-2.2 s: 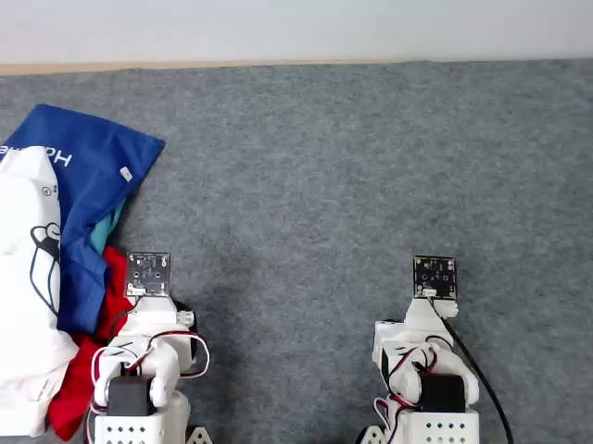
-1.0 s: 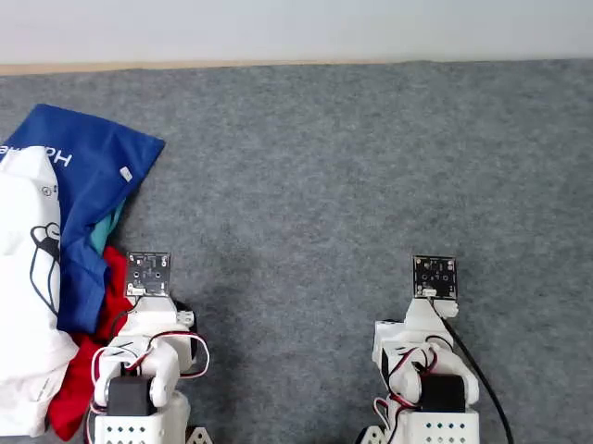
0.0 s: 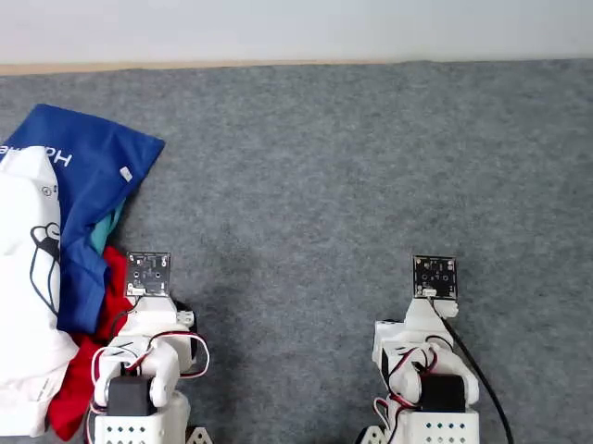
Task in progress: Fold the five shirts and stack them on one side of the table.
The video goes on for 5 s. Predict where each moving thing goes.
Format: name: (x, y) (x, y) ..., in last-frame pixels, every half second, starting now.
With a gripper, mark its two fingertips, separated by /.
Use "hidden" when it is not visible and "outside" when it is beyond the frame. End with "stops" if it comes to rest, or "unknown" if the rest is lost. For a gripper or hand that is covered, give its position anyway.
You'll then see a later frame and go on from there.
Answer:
left gripper: (158, 302)/(165, 302) (158, 302)/(165, 302) (153, 278)/(160, 277) (138, 241)/(147, 240) (125, 219)/(135, 218) (117, 203)/(126, 203) (41, 241)/(50, 237) (8, 288)/(20, 276) outside outside outside
right gripper: (410, 317)/(418, 317) (410, 317)/(418, 317) (410, 317)/(418, 317) (410, 317)/(418, 317) (409, 314)/(416, 314) (407, 309)/(414, 309) (432, 272)/(440, 273) (439, 276)/(449, 275) (438, 282)/(448, 281) (436, 285)/(446, 284) (435, 287)/(444, 286)

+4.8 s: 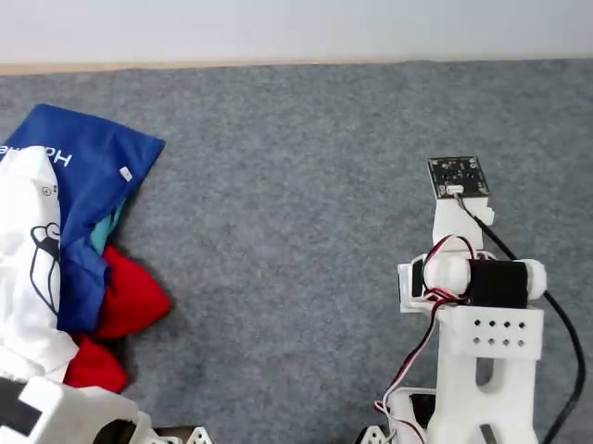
white printed T-shirt: (20, 296) (20, 296) (20, 297) (19, 297) (19, 297) (19, 296) (19, 292) (19, 289) (54, 276) (141, 251) (201, 260)
left gripper: outside outside outside outside outside outside outside outside outside (322, 108)/(347, 120) (274, 138)/(292, 145)
right gripper: (436, 285)/(446, 284) (433, 290)/(442, 290) (433, 289)/(442, 288) (433, 289)/(442, 288) (433, 289)/(442, 288) (433, 289)/(442, 288) (433, 289)/(442, 288) (433, 289)/(442, 288) (434, 290)/(443, 289) (436, 294)/(445, 293) (451, 295)/(460, 294)

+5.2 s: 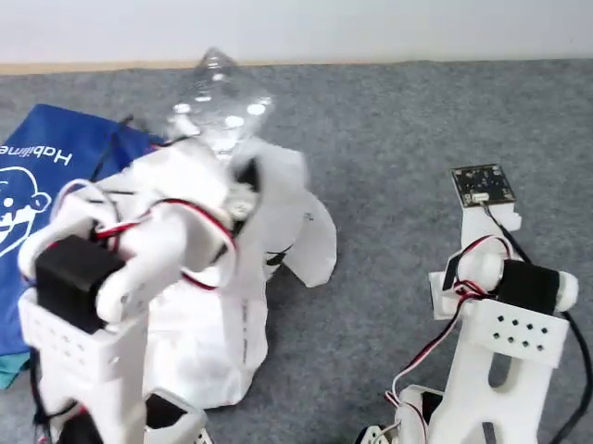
white printed T-shirt: (218, 273) (197, 291) (194, 293) stops
left gripper: (242, 157)/(256, 162) (115, 243)/(124, 246) (105, 267)/(114, 270) (98, 285)/(107, 287) (99, 287)/(108, 289) stops
right gripper: (461, 295)/(470, 294) (414, 285)/(423, 280) (347, 278)/(364, 265) (282, 274)/(305, 253) (279, 278)/(302, 256) (281, 268)/(305, 247) (293, 254)/(316, 233) (298, 241)/(322, 222) (299, 243)/(316, 229) (299, 244)/(309, 235) (301, 242)/(309, 235)

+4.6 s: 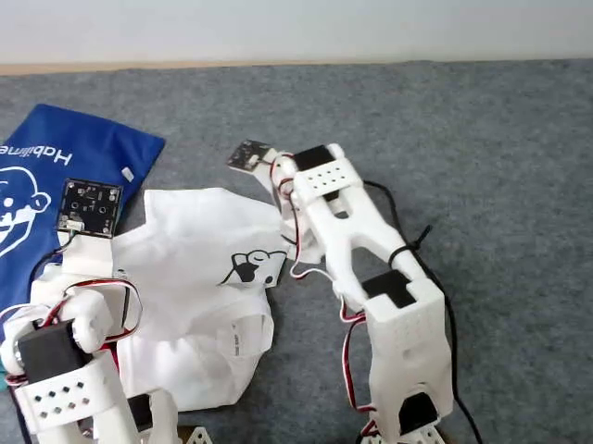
white printed T-shirt: (192, 294) (192, 294) (192, 293) (192, 292) (178, 273) (206, 223) (233, 229) (260, 249) (287, 269) (294, 254) (292, 234)
left gripper: (102, 289)/(111, 290) (102, 289)/(111, 290) (102, 289)/(111, 290) (102, 289)/(111, 290) (42, 205)/(56, 205) (17, 144)/(35, 143) (35, 131)/(53, 129) (64, 128)/(82, 128) (92, 126)/(110, 126) (129, 100)/(144, 101) (162, 67)/(174, 69)
right gripper: (299, 244)/(308, 237) (301, 241)/(309, 234) (302, 238)/(310, 231) (304, 235)/(311, 228) (324, 164)/(335, 156) (448, 151)/(461, 142) (477, 170)/(490, 160) (481, 197)/(494, 188) (486, 224)/(499, 215) (477, 188)/(489, 179) (468, 132)/(480, 122)

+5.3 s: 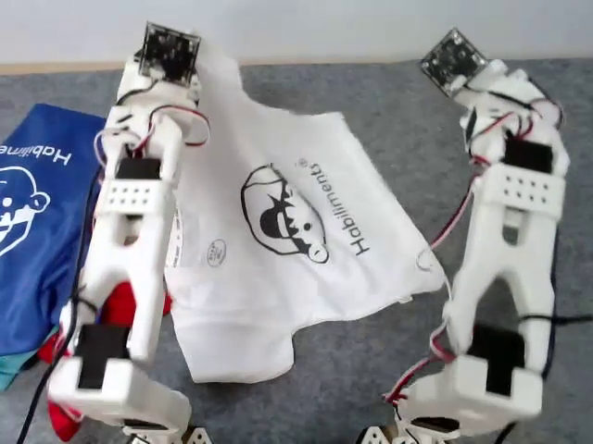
white printed T-shirt: (275, 228) (275, 239) (278, 248) (281, 255) (283, 259) (283, 260) (284, 266) stops
left gripper: (170, 45)/(183, 48) (176, 100)/(187, 103) (177, 168)/(186, 173) (175, 232)/(182, 239) (175, 270)/(181, 277) (176, 272)/(183, 279) (175, 266)/(182, 274) (174, 258)/(181, 266) (174, 253)/(180, 261) (176, 255)/(183, 263) (173, 243)/(180, 250)
right gripper: (473, 87)/(485, 74) (441, 128)/(464, 108) (404, 153)/(431, 133) (367, 144)/(392, 123) (321, 153)/(345, 131) (299, 172)/(321, 152) (325, 186)/(343, 167) (352, 181)/(370, 163) (362, 173)/(382, 153) (349, 177)/(366, 161) (351, 175)/(359, 168)

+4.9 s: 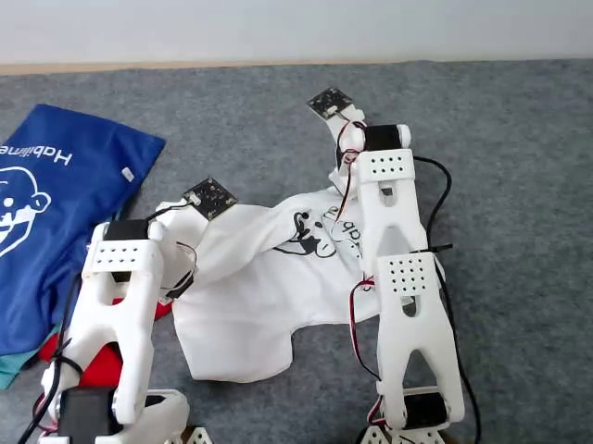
white printed T-shirt: (288, 267) (287, 258) (289, 224) (299, 221) (312, 224) (315, 194) (292, 214) (276, 233) (266, 252) (255, 270) (296, 264)
left gripper: (176, 255)/(183, 263) (163, 208)/(172, 213) (148, 119)/(159, 122) (164, 110)/(175, 114) (184, 125)/(195, 130) (156, 58)/(172, 65) (114, 22)/(133, 40) (78, 27)/(98, 49) (46, 59)/(67, 83) (15, 91)/(36, 116) (178, 83)/(196, 98)
right gripper: (348, 184)/(357, 178) (358, 149)/(366, 142) (411, 113)/(421, 107) (446, 108)/(456, 103) (470, 106)/(481, 101) (510, 82)/(523, 77) (528, 179)/(546, 176) (533, 234)/(555, 232) (530, 259)/(555, 260) (526, 285)/(555, 289) (502, 250)/(521, 248)

